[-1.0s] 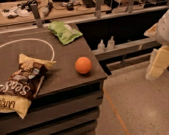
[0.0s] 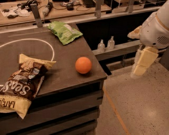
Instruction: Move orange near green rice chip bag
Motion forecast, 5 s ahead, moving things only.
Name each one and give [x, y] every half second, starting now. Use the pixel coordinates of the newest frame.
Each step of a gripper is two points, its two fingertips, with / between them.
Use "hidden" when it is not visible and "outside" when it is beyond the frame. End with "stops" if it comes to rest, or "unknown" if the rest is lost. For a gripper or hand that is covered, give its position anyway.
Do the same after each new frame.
orange: [83, 65] [83, 65] [83, 65] [84, 65] [84, 64] [85, 62] [87, 61] [87, 59] [87, 54] [86, 46] [84, 41]
robot gripper: [133, 77]/[128, 36] [117, 77]/[114, 39] [101, 77]/[99, 43] [89, 77]/[89, 47] [85, 74]/[86, 53] [84, 72]/[85, 57] [86, 71]/[87, 56] [85, 68]/[87, 53] [86, 63]/[88, 49] [84, 55]/[86, 42] [82, 49]/[84, 37]

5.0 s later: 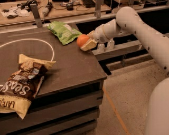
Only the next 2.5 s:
orange: [84, 41] [81, 40] [79, 40] [77, 39] stops
robot gripper: [82, 49]/[84, 37] [79, 48]/[82, 37] [76, 47]/[80, 36] [74, 47]/[79, 35] [74, 49]/[81, 34] [74, 52]/[83, 32]

